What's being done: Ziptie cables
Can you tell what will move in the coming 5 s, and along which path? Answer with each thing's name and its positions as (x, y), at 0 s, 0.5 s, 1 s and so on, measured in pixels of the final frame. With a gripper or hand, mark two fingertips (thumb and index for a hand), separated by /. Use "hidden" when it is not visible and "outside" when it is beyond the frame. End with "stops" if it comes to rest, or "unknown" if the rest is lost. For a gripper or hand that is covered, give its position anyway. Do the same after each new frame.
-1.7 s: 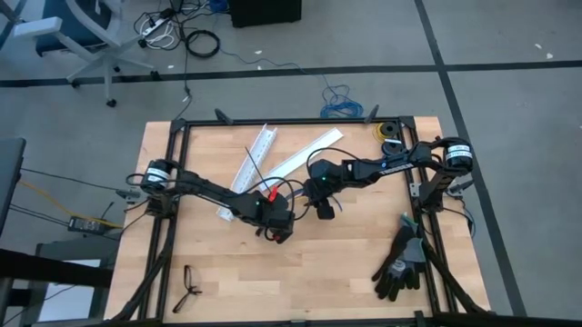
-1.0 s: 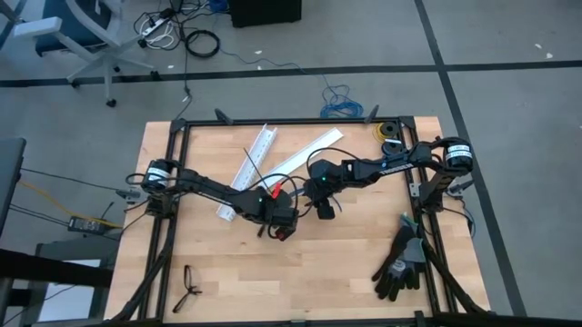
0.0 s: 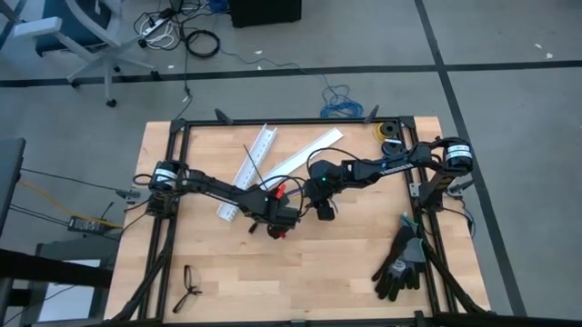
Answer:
robot's left gripper: (268, 208)/(268, 208) (270, 204)/(271, 205) (267, 203)/(274, 210) (261, 210)/(269, 217) (266, 215)/(267, 216) (267, 211)/(268, 212) (274, 205)/(274, 206) (274, 207)/(274, 208) (281, 208)/(281, 209) (274, 205)/(275, 206) (260, 203)/(261, 204)
robot's right gripper: (304, 207)/(302, 199) (303, 207)/(301, 199) (303, 208)/(301, 199) (304, 209)/(302, 201) (304, 210)/(302, 201) (298, 203)/(295, 194) (299, 203)/(296, 194) (296, 204)/(292, 189) (296, 203)/(293, 189) (302, 192)/(301, 185) (304, 187)/(303, 182)

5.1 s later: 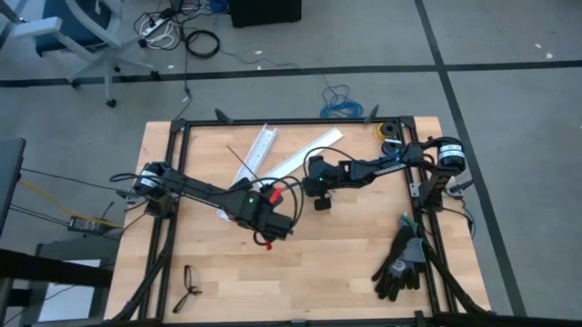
multicolored cable bundle: (284, 188) (277, 184) (274, 173) (261, 158) (251, 158) (249, 160) (247, 161) (247, 163) (249, 165) (248, 168) (247, 170)
black zip tie: (248, 168) (244, 166) (242, 179) (229, 171) (220, 173) (218, 172) (216, 171) stops
human hand: outside outside outside outside (288, 309)/(293, 303) (287, 301)/(294, 295) (285, 292)/(294, 286) (288, 285)/(298, 280) (297, 280)/(307, 275) (300, 276)/(311, 272) (301, 277)/(312, 273)
robot's left gripper: (259, 202)/(260, 203) (253, 201)/(253, 201) (255, 203)/(256, 203) (247, 187)/(247, 187) (238, 189)/(239, 190) (235, 185)/(236, 185) (231, 186)/(232, 187) (231, 190)/(232, 191) (235, 190)/(236, 191) (236, 193)/(237, 194) (229, 196)/(234, 199)
robot's right gripper: (304, 186)/(304, 182) (303, 178)/(303, 178) (294, 173)/(294, 173) (286, 145)/(286, 145) (266, 138)/(266, 137) (265, 135)/(265, 135) (263, 132)/(262, 128) (270, 127)/(268, 122) (278, 124)/(276, 119) stops

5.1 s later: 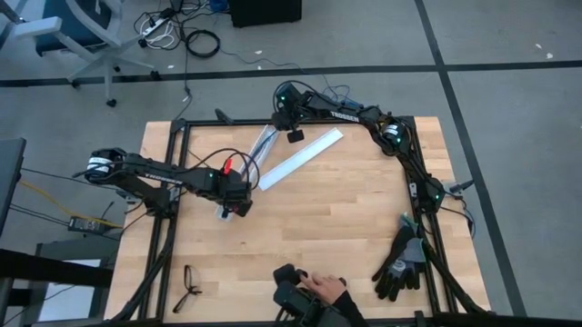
white slotted cable duct: (247, 173) (247, 174) (247, 174) (247, 174) (247, 174) (247, 174) (249, 175) (259, 181) (264, 185) stops
white duct cover: (300, 159) (300, 159) (300, 159) (300, 159) (300, 159) (300, 159) (302, 161) (309, 171) (326, 191) (332, 198) (332, 198)
multicolored cable bundle: (246, 171) (246, 173) (246, 173) (246, 173) (246, 173) (246, 173) (248, 174) (257, 180) (262, 185) stops
black zip tie: (213, 168) (212, 171) (212, 171) (212, 171) (212, 171) (212, 171) (214, 170) (227, 167) (236, 160) stops
human hand: (301, 277)/(312, 273) (318, 280)/(331, 278) (349, 295)/(359, 292) outside outside outside outside outside outside outside outside
robot's left gripper: (229, 195)/(234, 199) (232, 188)/(237, 192) (233, 179)/(239, 182) (235, 183)/(241, 187) (228, 163)/(235, 167) (240, 149)/(244, 150) (245, 140)/(245, 140) (276, 150)/(276, 150) (293, 169)/(293, 169) (301, 147)/(301, 147) (297, 176)/(297, 177)
robot's right gripper: (280, 123)/(279, 118) (286, 114)/(286, 108) (316, 137)/(316, 137) (315, 161)/(315, 161) (338, 189)/(338, 189) (340, 194)/(340, 194) (340, 192)/(340, 192) (340, 192)/(340, 192) (340, 194)/(340, 194) (340, 196)/(340, 196) (345, 200)/(345, 200)

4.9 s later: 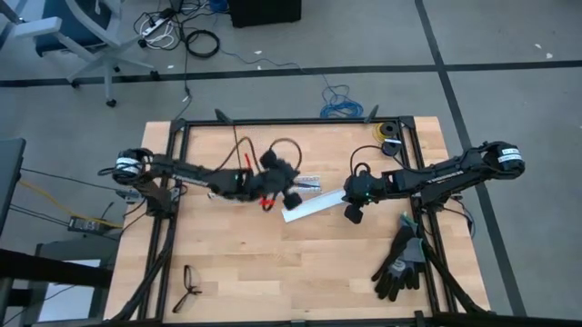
white duct cover: (332, 198) (332, 198) (332, 198) (332, 198) (332, 198) (333, 199) (330, 201) (336, 203) (341, 206) stops
robot's left gripper: (298, 170)/(299, 170) (287, 192)/(287, 192) (285, 193)/(285, 193) (287, 200)/(290, 206) (288, 202)/(290, 208) (288, 202)/(290, 208) (287, 202)/(290, 208) (293, 203)/(294, 210) (286, 201)/(287, 208) (279, 197)/(280, 203) (283, 205)/(283, 211)
robot's right gripper: (342, 199)/(342, 199) (344, 207)/(344, 207) (333, 206)/(333, 206) (333, 207)/(333, 207) (330, 206)/(330, 203) (330, 210)/(329, 202) (325, 210)/(325, 208) (326, 209)/(326, 209) (332, 214)/(332, 214) stops

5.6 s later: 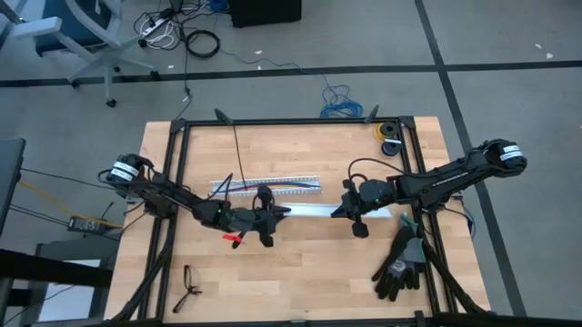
white duct cover: (336, 211) (333, 207) (325, 204) (316, 201) (317, 199) (318, 200) (320, 201) (324, 204) (326, 208) stops
robot's left gripper: (291, 208)/(291, 212) (289, 209)/(289, 209) (285, 220)/(285, 220) (272, 223)/(272, 223) (273, 222)/(274, 222) (274, 221)/(276, 222) (274, 224)/(276, 225) (275, 224)/(277, 225) (272, 223)/(275, 225) (279, 222)/(281, 227) (288, 212)/(289, 217)
robot's right gripper: (331, 216)/(331, 216) (330, 213)/(329, 209) (330, 211)/(329, 202) (337, 213)/(336, 203) (337, 214)/(335, 204) (316, 212)/(315, 203) (295, 205)/(294, 204) (300, 203)/(300, 203) (301, 206)/(301, 206) (317, 198)/(317, 198) (337, 211)/(337, 211)

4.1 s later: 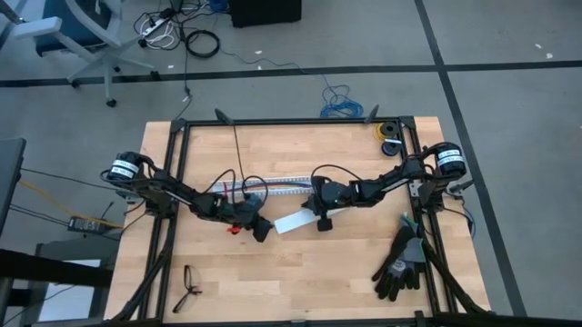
robot's left gripper: (270, 223)/(273, 226) (283, 220)/(285, 225) (290, 208)/(291, 214) (284, 199)/(286, 205) (276, 202)/(277, 209) (267, 201)/(268, 207) (268, 201)/(269, 207) (268, 200)/(269, 206) (268, 200)/(269, 206) (268, 194)/(269, 200) (277, 179)/(278, 184)
robot's right gripper: (301, 206)/(301, 206) (325, 196)/(325, 196) (333, 213)/(333, 213) (304, 218)/(304, 218) (294, 211)/(294, 211) (293, 214)/(292, 212) (284, 231)/(279, 218) (289, 233)/(283, 217) (291, 229)/(285, 213) stops

